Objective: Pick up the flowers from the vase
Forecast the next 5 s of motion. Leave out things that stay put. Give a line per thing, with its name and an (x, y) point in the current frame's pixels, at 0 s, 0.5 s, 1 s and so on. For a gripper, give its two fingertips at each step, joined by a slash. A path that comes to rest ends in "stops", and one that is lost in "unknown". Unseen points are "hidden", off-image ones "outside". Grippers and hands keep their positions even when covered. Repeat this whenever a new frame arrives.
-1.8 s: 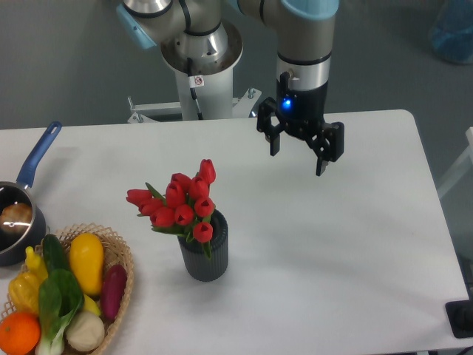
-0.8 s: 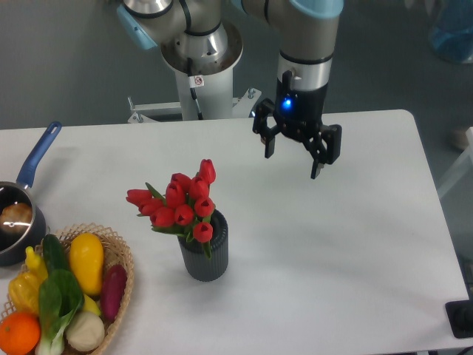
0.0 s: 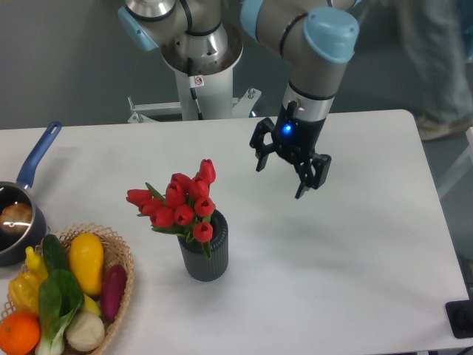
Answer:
gripper: (297, 194)/(261, 170) (268, 213)/(235, 184) (244, 218)/(214, 186) (229, 220)/(200, 187) (221, 221)/(193, 187) (217, 224)/(191, 189) (218, 224)/(192, 190) (211, 225)/(186, 190) (211, 228)/(186, 193) (207, 228)/(186, 198) (205, 225)/(188, 202)

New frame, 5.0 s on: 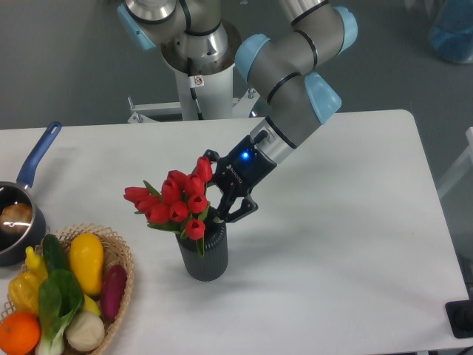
red tulip bouquet: (177, 203) (176, 202) (177, 206) (178, 209) (183, 208) (184, 198) (186, 182) (199, 159) (231, 128) (278, 103) (316, 114)
gripper: (205, 225)/(188, 202) (202, 224)/(189, 205) (205, 223)/(193, 207) (204, 222)/(194, 209) (207, 222)/(197, 209) (208, 215)/(197, 202) (211, 196)/(198, 183) (213, 177)/(198, 164) (250, 150)/(233, 138) (273, 116)/(253, 104) (325, 125)/(305, 115)

